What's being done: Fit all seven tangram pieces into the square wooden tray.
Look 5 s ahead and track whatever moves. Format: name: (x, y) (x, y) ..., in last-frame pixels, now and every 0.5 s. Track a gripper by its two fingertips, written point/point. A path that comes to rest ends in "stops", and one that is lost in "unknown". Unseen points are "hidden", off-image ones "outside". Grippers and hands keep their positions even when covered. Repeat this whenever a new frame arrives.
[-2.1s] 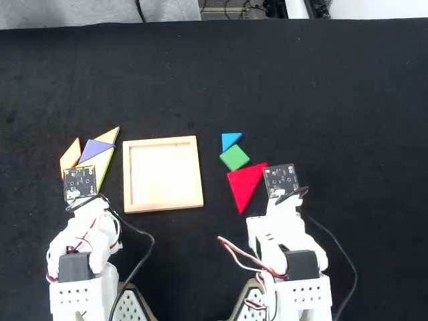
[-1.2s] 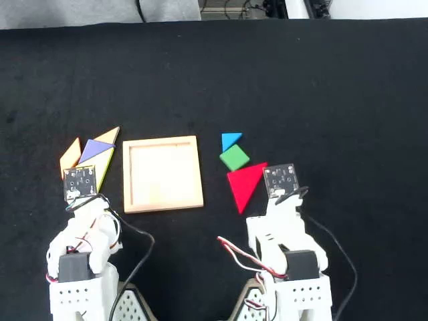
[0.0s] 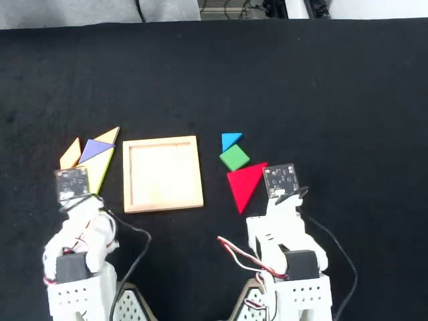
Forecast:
left gripper: (76, 204)/(82, 203) (3, 181)/(8, 176) (23, 173)/(29, 170) (50, 170)/(63, 170) (67, 166)/(94, 167) (77, 163)/(113, 167) (75, 164)/(113, 170) (73, 164)/(112, 172) (73, 163)/(112, 174) (76, 160)/(110, 173) (80, 159)/(109, 171)

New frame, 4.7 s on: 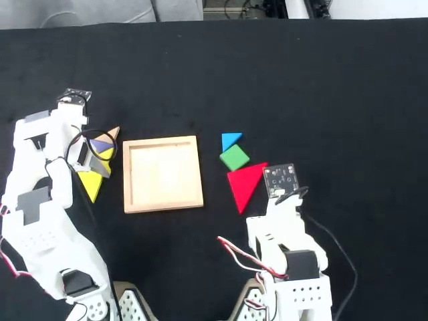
large yellow triangle: (94, 172) (95, 170) (99, 167) (104, 164) (109, 161) (150, 170) (164, 177) (164, 185) stops
left gripper: (78, 159)/(109, 173) (81, 159)/(110, 170) (88, 155)/(113, 169) (94, 150)/(116, 168) (101, 145)/(120, 167) (145, 153)/(158, 178) (160, 159)/(169, 187) (160, 167)/(171, 199) (164, 165)/(179, 191) (168, 160)/(190, 178) (163, 157)/(185, 173)

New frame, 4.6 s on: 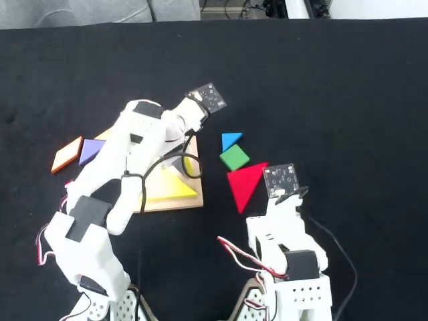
large yellow triangle: (165, 188) (165, 188) (165, 189) (165, 189) (165, 193) (166, 197) (166, 200) (165, 197) stops
left gripper: (169, 159)/(192, 175) (161, 156)/(184, 172) (154, 153)/(176, 169) (146, 150)/(168, 167) (142, 152)/(162, 167) (138, 154)/(157, 167) (135, 154)/(153, 165) (136, 149)/(157, 159) (133, 142)/(158, 151) (81, 177)/(116, 167) (67, 210)/(107, 190)

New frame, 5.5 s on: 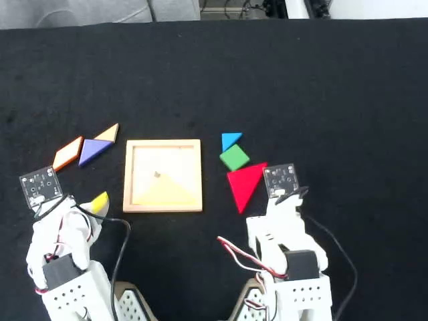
large red triangle: (245, 183) (245, 183) (245, 183) (245, 183) (245, 183) (245, 183) (245, 183) (245, 183) (244, 186) (246, 197) (246, 201)
right gripper: (276, 201)/(282, 200) (276, 201)/(282, 200) (276, 201)/(282, 200) (277, 193)/(283, 193) (278, 186)/(285, 185) (273, 174)/(280, 173) (267, 163)/(275, 161) (263, 160)/(272, 159) (265, 168)/(274, 165) (274, 198)/(283, 193) (270, 215)/(282, 202)

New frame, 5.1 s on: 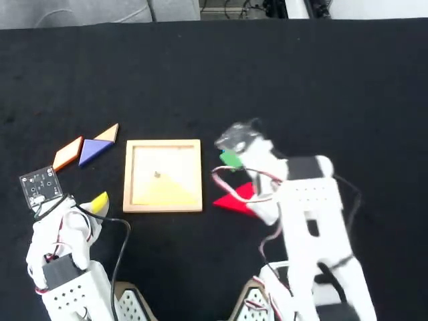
large red triangle: (245, 201) (245, 201) (245, 201) (245, 201) (243, 199) (241, 195) (231, 175) (199, 167) (162, 164) (142, 166) (139, 171)
left gripper: (65, 215)/(106, 192) (65, 215)/(106, 192) (67, 215)/(109, 194) (69, 215)/(112, 196) (69, 215)/(112, 196) (69, 215)/(112, 196) (69, 215)/(112, 196) (59, 220)/(98, 200) (46, 227)/(80, 204) (41, 229)/(73, 206) (41, 229)/(73, 206)
right gripper: (268, 217)/(281, 202) (252, 211)/(258, 185) (246, 213)/(253, 180) (243, 212)/(250, 179) (242, 210)/(247, 180) (239, 205)/(245, 176) (227, 184)/(239, 158) (192, 173)/(212, 157) (152, 166)/(179, 161) (131, 165)/(161, 165) (128, 171)/(159, 169)

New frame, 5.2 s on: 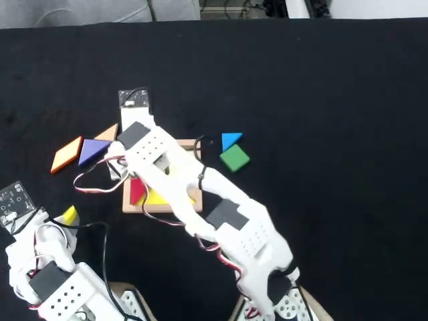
large yellow triangle: (163, 194) (163, 194) (163, 194) (163, 194) (163, 194) (163, 194) (161, 190) (157, 186) (157, 188) stops
right gripper: (129, 173)/(159, 171) (129, 173)/(167, 170) (133, 169)/(172, 165) (141, 169)/(176, 162) (147, 179)/(175, 171) (153, 189)/(175, 179) (153, 188)/(172, 177) (148, 180)/(167, 170) (149, 182)/(168, 172) (152, 187)/(171, 176) (161, 163)/(181, 153)

